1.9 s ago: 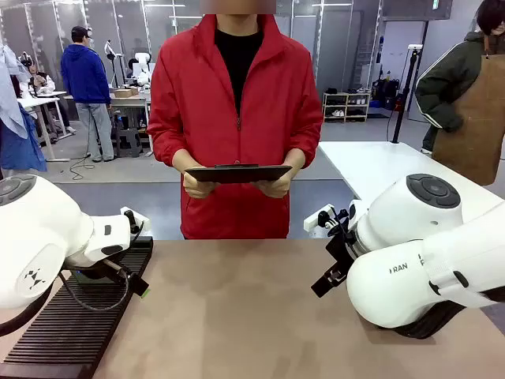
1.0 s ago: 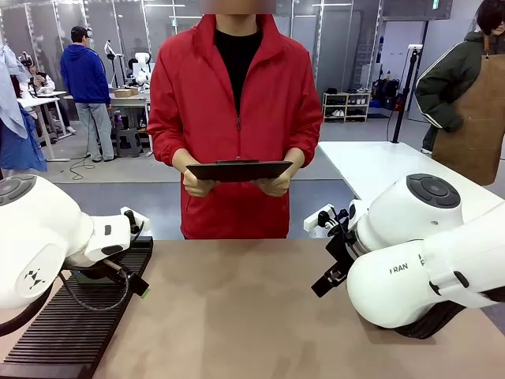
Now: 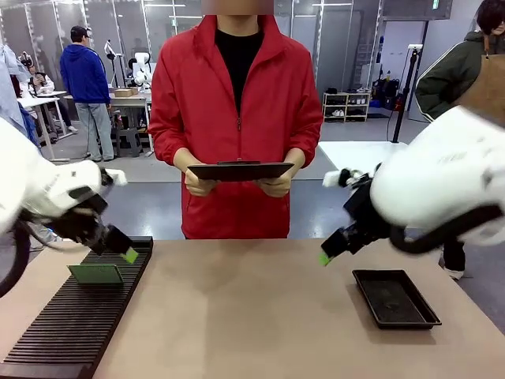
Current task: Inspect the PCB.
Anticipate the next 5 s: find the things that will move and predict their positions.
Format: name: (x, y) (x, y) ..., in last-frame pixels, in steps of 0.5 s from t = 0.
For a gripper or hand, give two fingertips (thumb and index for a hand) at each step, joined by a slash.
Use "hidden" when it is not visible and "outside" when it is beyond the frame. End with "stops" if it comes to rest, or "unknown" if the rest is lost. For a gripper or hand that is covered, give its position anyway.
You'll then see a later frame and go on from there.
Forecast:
robot's left gripper: (132, 258)/(105, 250) (52, 215)/(47, 240) outside outside outside outside (42, 241)/(24, 219) (54, 259)/(46, 230) (54, 262)/(49, 232) (51, 279)/(67, 246) (66, 281)/(81, 250)
robot's right gripper: (350, 251)/(323, 260) (412, 251)/(404, 232) outside outside outside stops

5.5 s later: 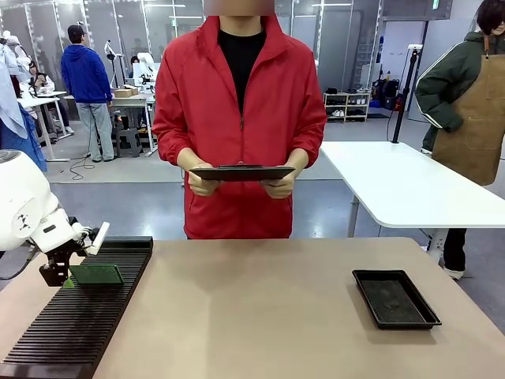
green circuit board: (95, 274) (95, 274) (95, 274) (95, 264) (82, 245) (81, 231) (95, 225) (111, 218) (138, 205) (154, 198) (154, 198)
black clipboard with paper: (241, 173) (242, 174) (241, 174) (244, 174) (246, 173) (249, 172) (251, 171) (253, 170) (253, 172) (253, 175) (257, 176)
hand on the left: (211, 166)/(222, 182) (212, 166)/(223, 182) (211, 166)/(223, 182) (213, 165)/(224, 182) (215, 165)/(225, 181) (216, 164)/(226, 180) (216, 163)/(228, 179) (217, 163)/(229, 178) (217, 168)/(229, 178) (217, 171)/(228, 179) (202, 176)/(214, 184)
hand on the right: (277, 167)/(260, 182) (277, 167)/(261, 182) (276, 167)/(260, 182) (277, 167)/(263, 182) (279, 166)/(264, 181) (281, 165)/(264, 180) (282, 164)/(266, 179) (282, 164)/(267, 178) stops
robot's left gripper: (68, 286)/(83, 256) (73, 286)/(83, 265) (78, 284)/(81, 278) (78, 277)/(79, 276) (67, 257)/(67, 257) (79, 253)/(79, 253) (77, 254)/(77, 254) (109, 235)/(110, 235) (148, 206)/(148, 207) (156, 203)/(157, 204) (156, 203)/(156, 204)

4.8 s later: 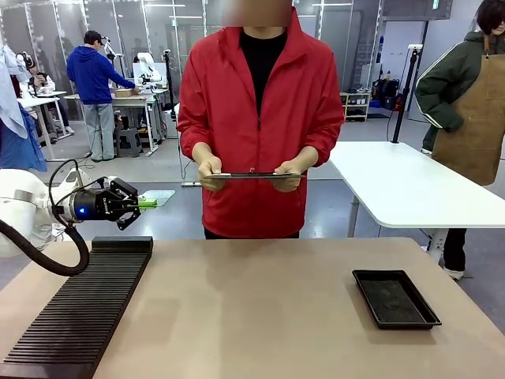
green circuit board: (154, 198) (154, 198) (154, 198) (154, 198) (156, 195) (161, 190) (195, 166) (224, 135) (239, 138) (251, 148) (255, 131)
black clipboard with paper: (253, 176) (262, 175) (260, 173) (248, 173) (248, 178) (251, 185) (253, 185) (250, 180) (246, 181) stops
red pen: (252, 171) (259, 170) (257, 168) (246, 167) (247, 173) (250, 181) (252, 182) (249, 176) (245, 178) stops
hand on the left: (218, 172)/(227, 181) (178, 181)/(195, 189) (153, 188)/(161, 194) (151, 190)/(140, 193) (154, 188)/(143, 190) (160, 183)/(149, 184) (189, 157)/(183, 165) (210, 130)/(214, 139) (222, 134)/(227, 142) (234, 144)/(238, 151) (234, 128)/(240, 126)
hand on the right: (277, 171)/(268, 180) (281, 168)/(273, 179) (279, 165)/(270, 176) (271, 165)/(261, 175) (273, 169)/(268, 181) (278, 174)/(276, 190) (278, 174)/(277, 191) (275, 171)/(271, 185) (273, 172)/(272, 187) (273, 174)/(275, 190) (275, 174)/(275, 191)
robot's left gripper: (156, 203)/(156, 204) (156, 203)/(156, 204) (156, 203)/(156, 204) (156, 203)/(156, 204) (155, 198)/(156, 208) (148, 184)/(153, 215) (145, 183)/(149, 214) (144, 184)/(149, 215) (144, 184)/(149, 215) (143, 183)/(148, 215) (60, 197)/(72, 233)

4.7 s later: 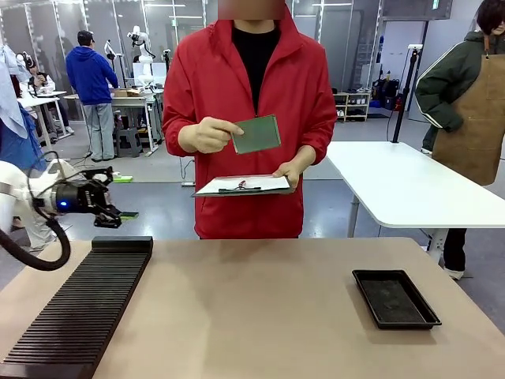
green circuit board: (256, 134) (255, 129) (254, 129) (275, 130) (303, 132) (324, 151) (316, 178) (312, 185) (314, 184) stops
black clipboard with paper: (245, 186) (247, 182) (245, 180) (259, 182) (272, 183) (278, 189) (275, 196) (277, 196) (282, 195) (288, 195) (290, 194)
red pen: (242, 184) (245, 179) (245, 177) (257, 178) (270, 180) (276, 187) (274, 195) (275, 194) (280, 194) (285, 194) (287, 193)
hand on the left: (236, 130)/(243, 132) (233, 126)/(238, 122) (231, 126)/(236, 121) (252, 127)/(258, 129) (280, 130)/(286, 136) (303, 148)/(306, 155) (298, 173)/(297, 182) (295, 179)/(290, 189) (298, 178)/(293, 188) stops
hand on the right: (274, 175)/(275, 191) (275, 174)/(275, 191) (275, 173)/(272, 189) (284, 173)/(281, 190) (294, 174)/(289, 190) (297, 178)/(295, 192) (293, 182)/(295, 196) (296, 180)/(299, 196) (302, 179)/(305, 195) (307, 178)/(312, 194) (311, 177)/(315, 193)
robot's left gripper: (129, 182)/(134, 214) outside/(17, 263) outside outside outside stops
robot's right gripper: outside outside outside outside outside outside outside (467, 247)/(466, 197) (387, 212)/(386, 161) (323, 209)/(322, 160) (300, 194)/(301, 170)

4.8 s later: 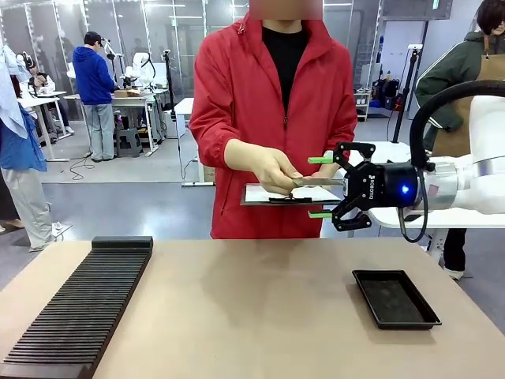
black clipboard with paper: (291, 194) (289, 195) (287, 195) (286, 195) (287, 196) (286, 196) (288, 196) (288, 197) (285, 198) (279, 199) (270, 200)
red pen: (288, 193) (286, 193) (284, 193) (283, 194) (283, 194) (283, 194) (285, 195) (286, 195) (283, 197) (276, 198) (266, 199)
hand on the left: (301, 176)/(296, 186) (299, 175)/(293, 185) (297, 174)/(291, 185) (295, 173)/(290, 184) (295, 174)/(290, 185) (295, 174)/(290, 185) (295, 174)/(290, 185) (291, 170)/(289, 186) (273, 154)/(288, 194) (265, 158)/(280, 198) (263, 176)/(266, 200)
hand on the right: (311, 178)/(316, 193) (310, 177)/(314, 193) (309, 176)/(313, 193) (309, 175)/(312, 194) (308, 175)/(312, 194) (308, 175)/(312, 194) (308, 175)/(312, 194) (307, 176)/(311, 195) (302, 179)/(306, 196) (297, 183)/(303, 197) (292, 186)/(299, 198)
robot's right gripper: (307, 210)/(307, 162) (301, 197)/(303, 165) (300, 184)/(300, 179) (299, 184)/(299, 183) stops

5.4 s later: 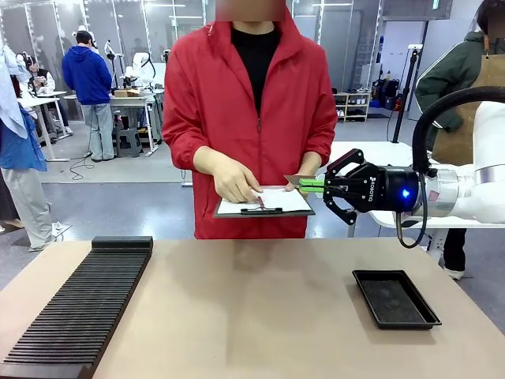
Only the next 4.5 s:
green circuit board: (312, 182) (317, 186) (351, 211) (393, 248) (385, 262) (382, 277) (385, 285) (387, 290) (387, 296) (387, 296)
black clipboard with paper: (264, 201) (259, 197) (258, 188) (257, 181) (252, 187) (241, 187) (246, 184) (267, 186) (279, 188) (271, 191)
red pen: (259, 199) (256, 193) (255, 177) (258, 153) (253, 159) (234, 159) (246, 158) (261, 158) (272, 160) (256, 162)
hand on the left: (261, 190)/(255, 201) (263, 195)/(255, 197) (262, 180)/(254, 183) (264, 153)/(262, 159) (259, 159)/(258, 168) (239, 158)/(238, 168) (250, 160)/(250, 171) (266, 161)/(265, 171) (276, 164)/(274, 173) (261, 166)/(259, 175)
hand on the right: (287, 188)/(297, 199) (287, 184)/(294, 198) (289, 178)/(290, 194) (286, 174)/(283, 187) (279, 176)/(281, 193) (269, 175)/(272, 192) (272, 173)/(271, 189) (288, 174)/(288, 190) (297, 176)/(301, 191) (289, 177)/(295, 192)
robot's right gripper: (299, 184)/(300, 183) (299, 184)/(300, 183) (350, 231)/(350, 229) (389, 268)/(389, 267) (379, 282)/(378, 282) (381, 292)/(376, 288) (393, 304)/(371, 283) (407, 302)/(378, 279) (422, 297)/(389, 274) (423, 297)/(389, 274)

